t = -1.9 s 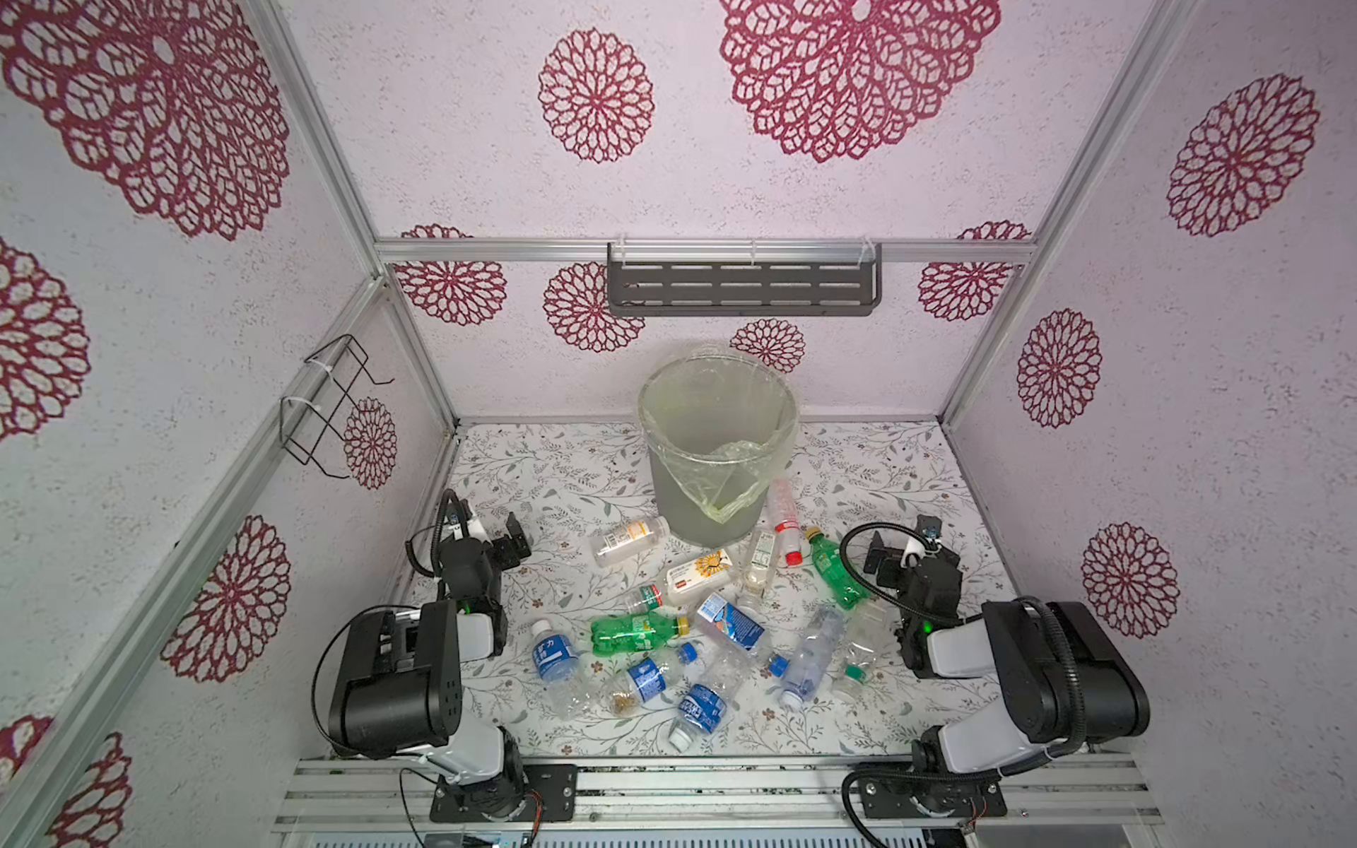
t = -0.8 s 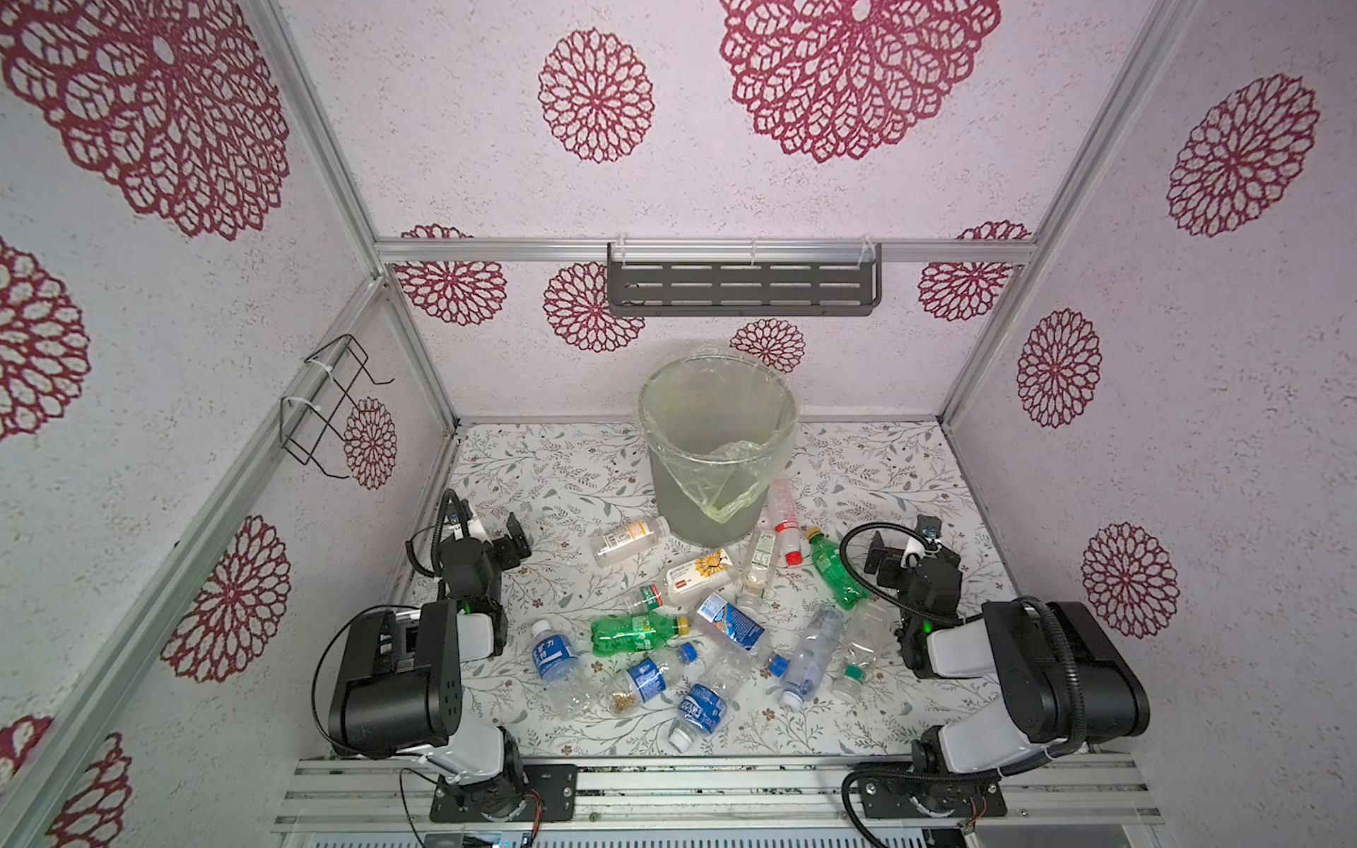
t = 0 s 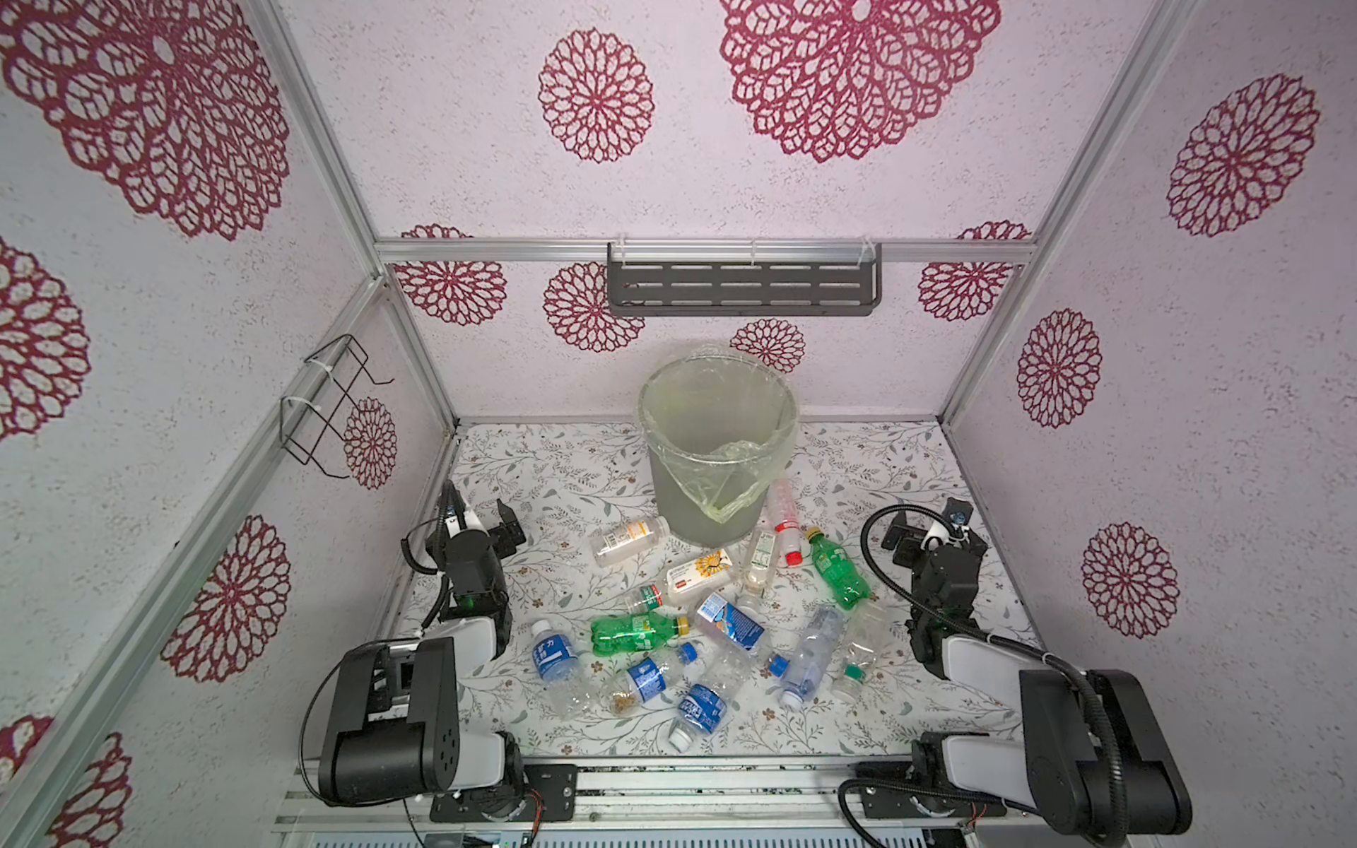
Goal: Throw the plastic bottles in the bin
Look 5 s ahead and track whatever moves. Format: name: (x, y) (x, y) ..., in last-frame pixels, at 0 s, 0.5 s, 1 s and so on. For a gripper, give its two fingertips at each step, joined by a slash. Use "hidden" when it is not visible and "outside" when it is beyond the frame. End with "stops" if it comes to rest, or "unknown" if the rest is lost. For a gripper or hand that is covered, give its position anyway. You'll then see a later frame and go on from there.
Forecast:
clear bottle with green cap band: (861, 647) (861, 647) (861, 647) (861, 647) (861, 647) (865, 645) (873, 629) (876, 613) (874, 575) (863, 536) (852, 503)
robot's left gripper: (445, 524)/(499, 503) (425, 513)/(477, 479) (459, 539)/(503, 498) (481, 596)/(521, 551) (482, 610)/(522, 565) (480, 616)/(520, 570) (481, 618)/(520, 571) (482, 619)/(520, 572) (486, 626)/(523, 578) stops
robot's right gripper: (901, 509)/(960, 525) (911, 492)/(967, 520) (871, 557)/(928, 582) (855, 599)/(904, 624) (846, 627)/(892, 651) (850, 633)/(882, 650) (861, 620)/(891, 636) (860, 600)/(889, 615) (857, 559)/(884, 574) (850, 514)/(874, 528) (848, 479)/(870, 492)

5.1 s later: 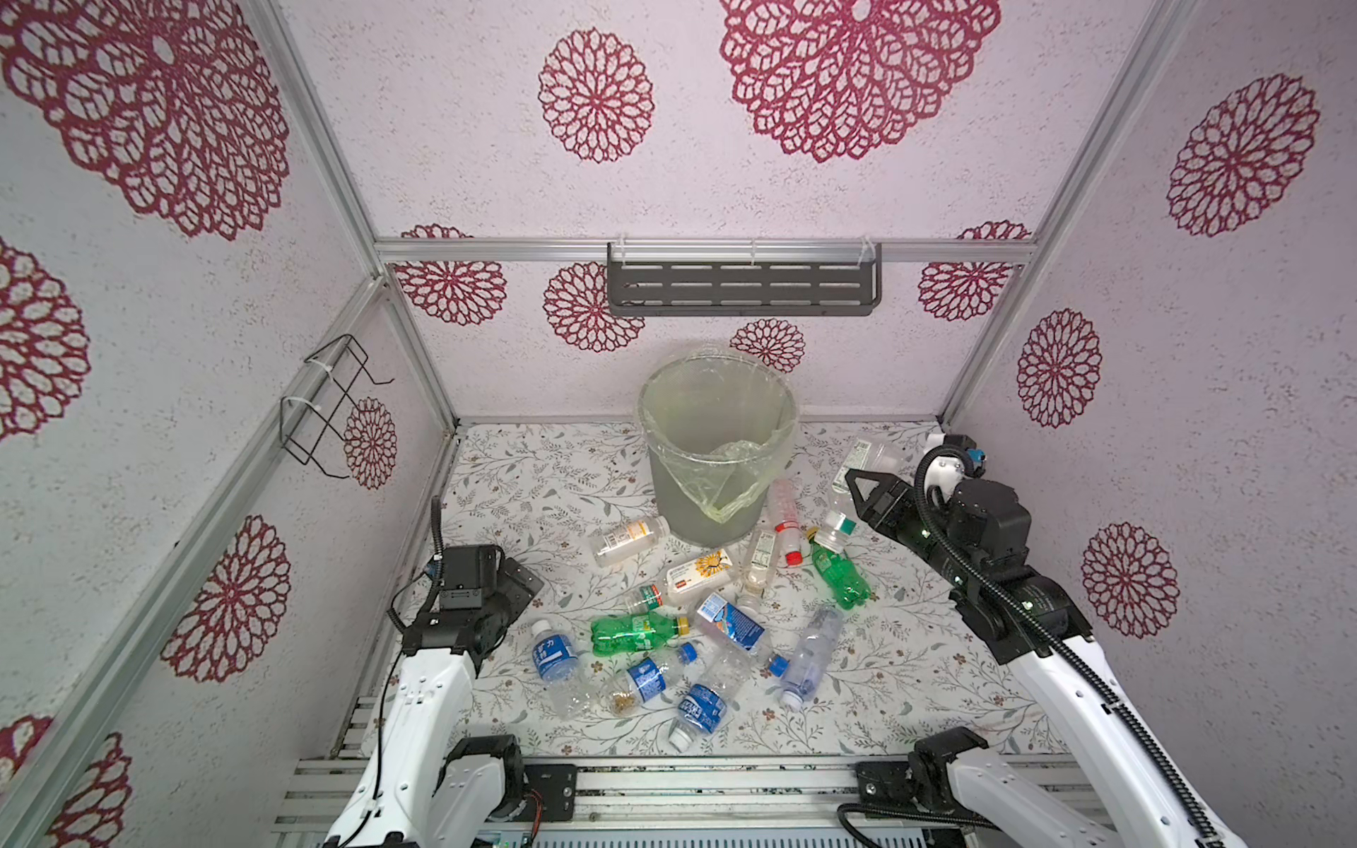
clear bottle with green cap band: (850, 496) (850, 511) (846, 498) (827, 443) hidden hidden hidden hidden hidden hidden hidden
robot's left gripper: (491, 625)/(528, 577) (491, 625)/(528, 577) (490, 623)/(527, 576) (490, 622)/(527, 575) (488, 624)/(524, 576) (495, 640)/(531, 590) (505, 647)/(538, 596) (516, 664)/(548, 613) (525, 677)/(561, 627) (534, 680)/(574, 633) (535, 691)/(577, 644)
robot's right gripper: (848, 475)/(869, 487) (852, 497)/(871, 504) (844, 502)/(864, 505) (782, 352)/(814, 362) (801, 356)/(838, 362) (809, 445)/(851, 451) (821, 491)/(867, 498) (820, 512)/(865, 523) (818, 513)/(863, 526) (820, 513)/(865, 527) (825, 518)/(871, 534)

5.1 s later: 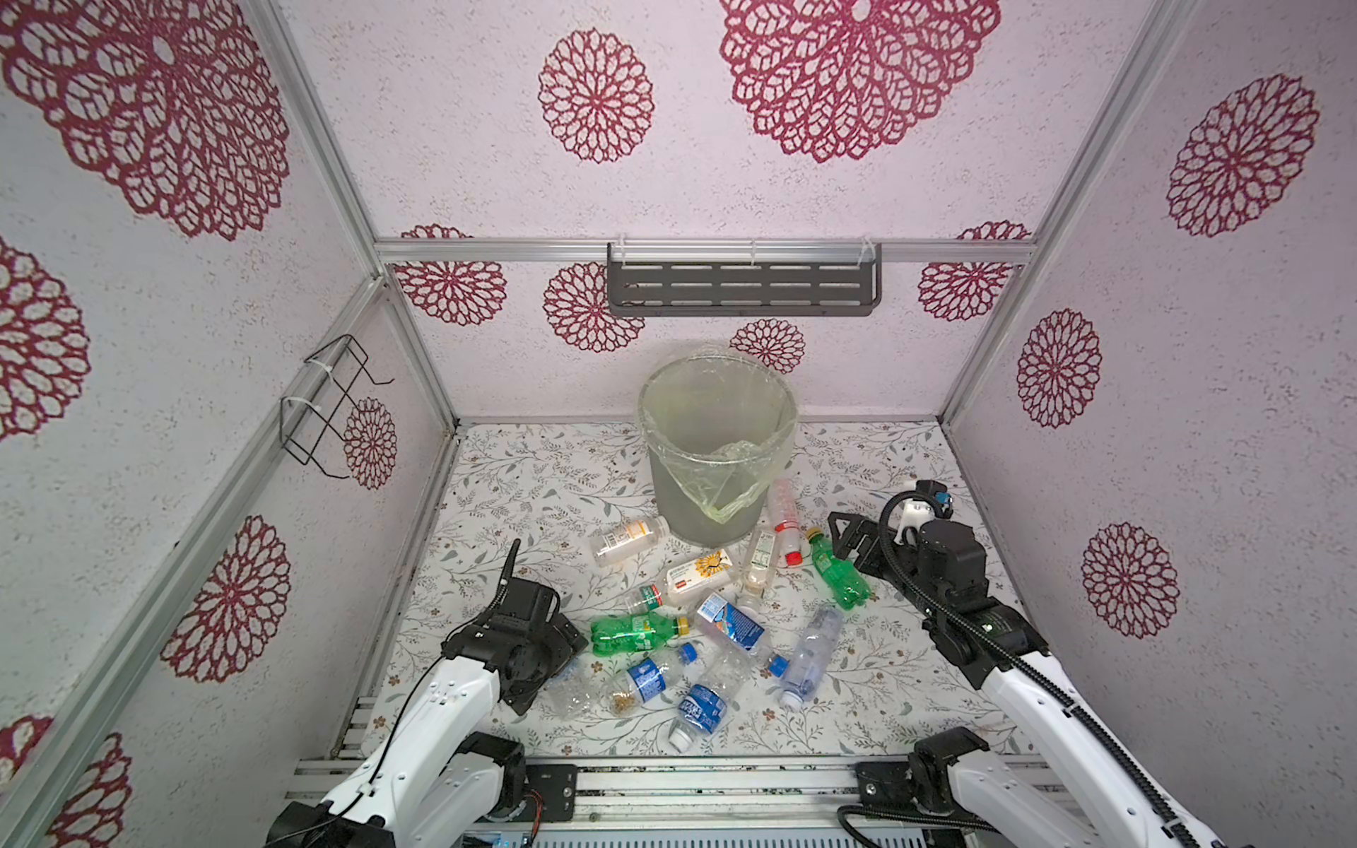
blue-label bottle with white cap: (558, 668) (558, 668) (557, 668) (556, 668) (554, 644) (555, 619) (567, 571) (580, 525) (596, 494) (613, 470) (689, 369)
robot's left gripper: (536, 690)/(578, 644) (537, 685)/(576, 645) (538, 679)/(568, 651) (535, 674)/(563, 647) (535, 651)/(562, 624) (539, 620)/(566, 594) (559, 572)/(584, 548) (571, 527)/(595, 506) (590, 499)/(611, 483) (598, 489)/(620, 473) (662, 360)/(704, 332)
robot's right gripper: (830, 517)/(876, 534) (837, 516)/(883, 537) (845, 514)/(890, 538) (846, 522)/(890, 547) (843, 536)/(887, 562) (835, 542)/(880, 568) (823, 538)/(868, 562) (815, 538)/(861, 561) (816, 539)/(861, 562) (817, 543)/(862, 565) (825, 544)/(872, 567)

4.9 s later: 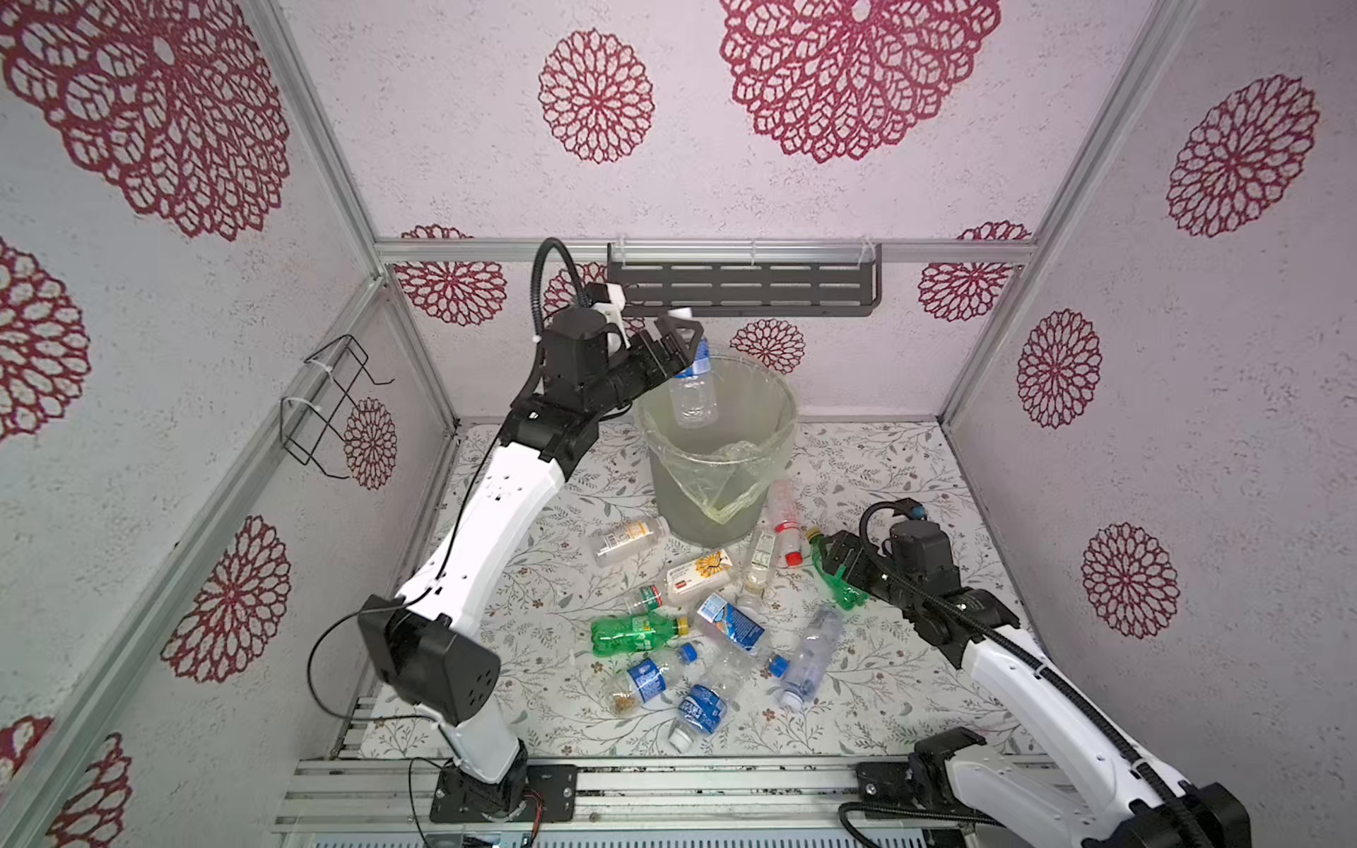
robot's left gripper: (656, 355)/(696, 327) (617, 354)/(666, 328) (584, 446)/(633, 423) (579, 497)/(627, 476) (568, 528)/(616, 506) (559, 541)/(607, 517) (551, 556)/(598, 530) (545, 564)/(592, 536) (543, 568)/(589, 539) stops
robot's right gripper: (820, 543)/(866, 566) (843, 546)/(896, 568) (848, 549)/(905, 568) (840, 561)/(898, 575) (836, 564)/(894, 573) (827, 568)/(884, 573) (827, 575)/(876, 578) (826, 569)/(868, 573) (824, 568)/(863, 571) (829, 567)/(861, 570) (833, 563)/(862, 567)

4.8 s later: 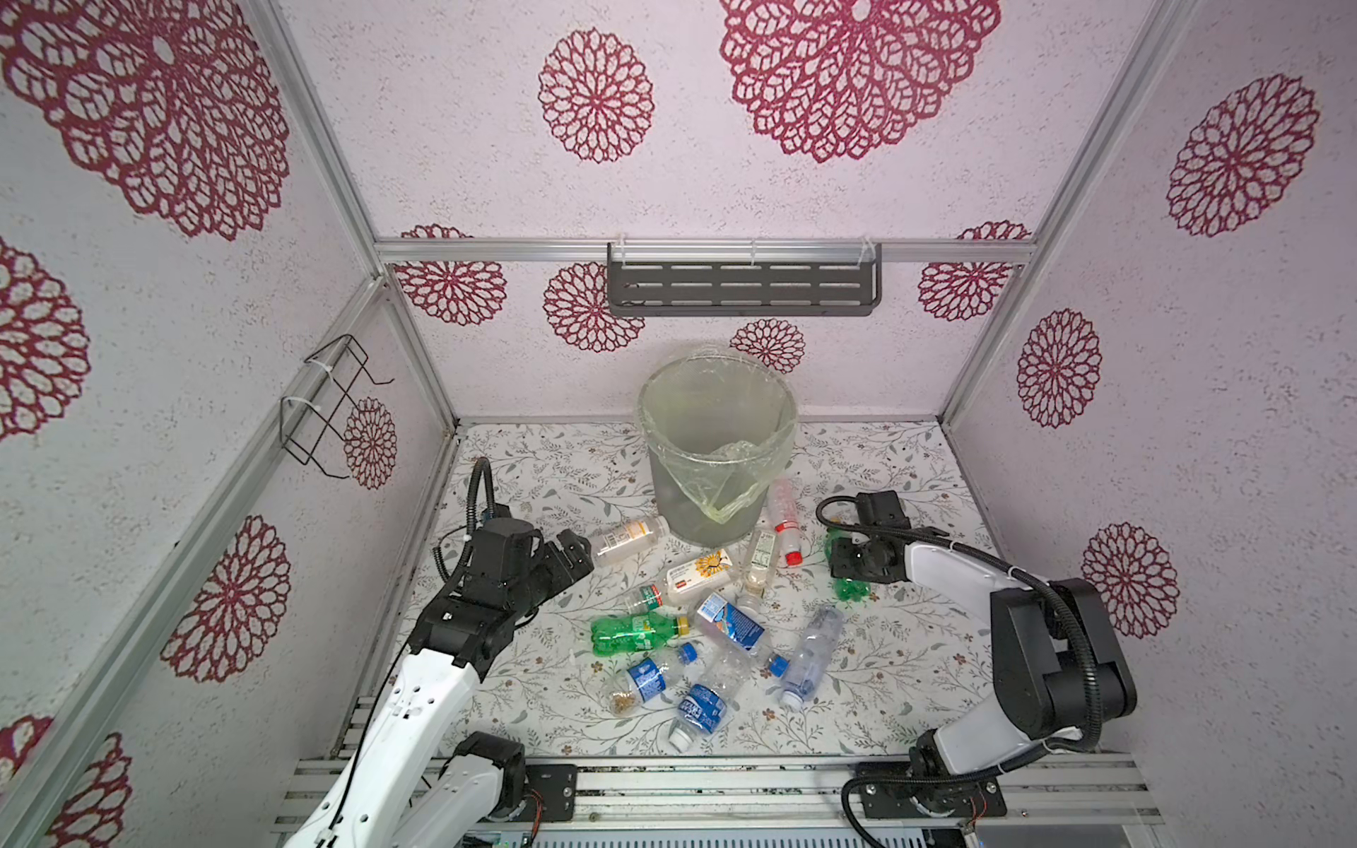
green bottle with yellow cap: (846, 560) (846, 558) (844, 547) (842, 533) (843, 514) (846, 494) (847, 477) (856, 495) (810, 443) hidden hidden
robot's right gripper: (832, 563)/(862, 567) (835, 561)/(863, 566) (834, 546)/(859, 553) (833, 534)/(856, 542) (831, 524)/(852, 533) (839, 497)/(857, 505) (840, 480)/(856, 489) (850, 500)/(867, 505) (815, 466)/(832, 469) (750, 379)/(793, 387) (791, 427)/(836, 432)

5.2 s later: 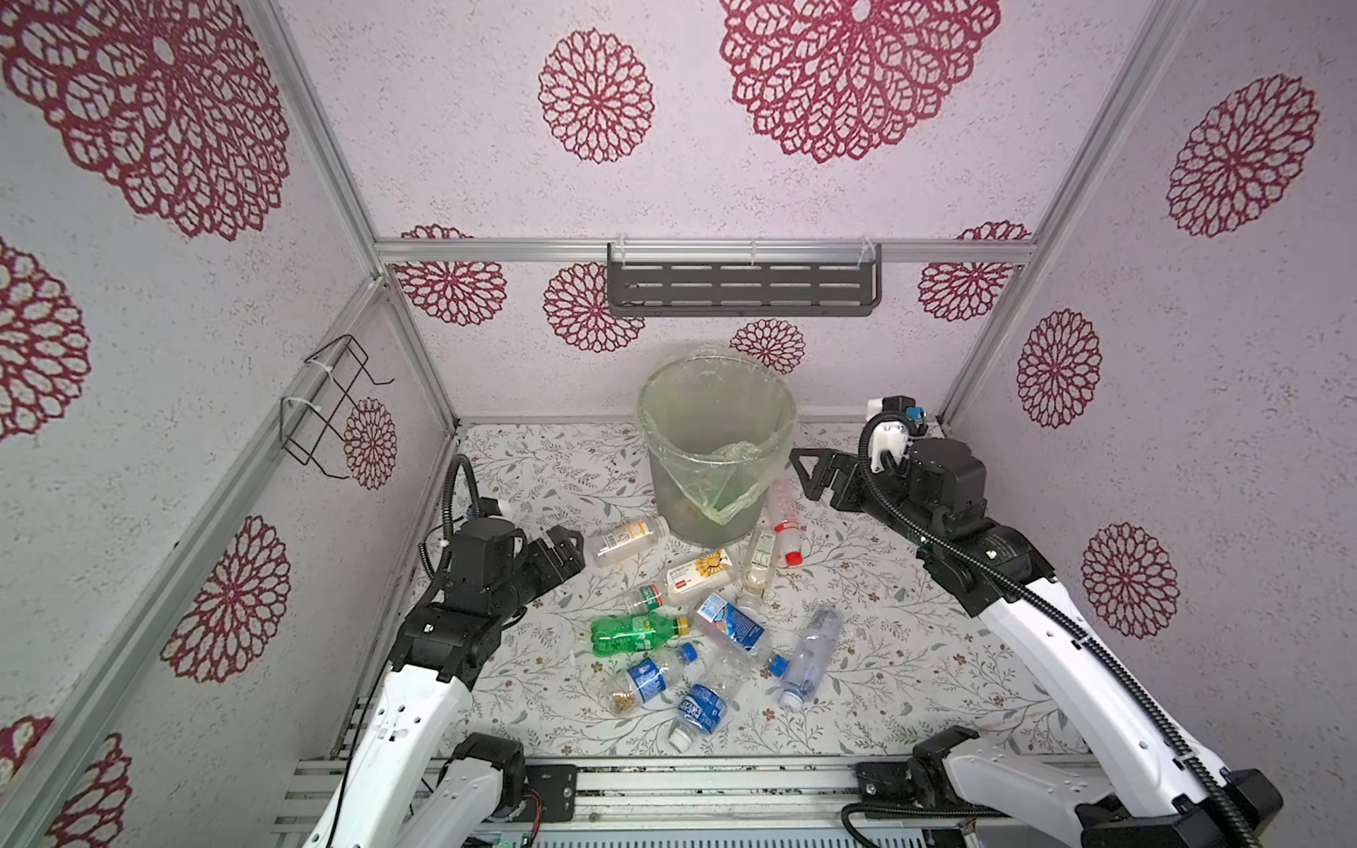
robot's left gripper: (533, 565)/(580, 536) (537, 577)/(583, 549) (545, 585)/(591, 559) (566, 599)/(613, 577) (588, 635)/(637, 619) (621, 659)/(675, 655) (671, 669)/(728, 677) (684, 686)/(743, 700) (691, 697)/(740, 714) (697, 697)/(733, 710) (700, 682)/(737, 693)
robot's right gripper: (793, 452)/(840, 460) (810, 492)/(857, 504) (821, 522)/(871, 538) (821, 529)/(871, 545) (820, 532)/(869, 550) (822, 539)/(871, 559) (831, 550)/(879, 571) (837, 556)/(885, 577) (839, 558)/(888, 580) (843, 560)/(892, 581) (842, 570)/(890, 592)

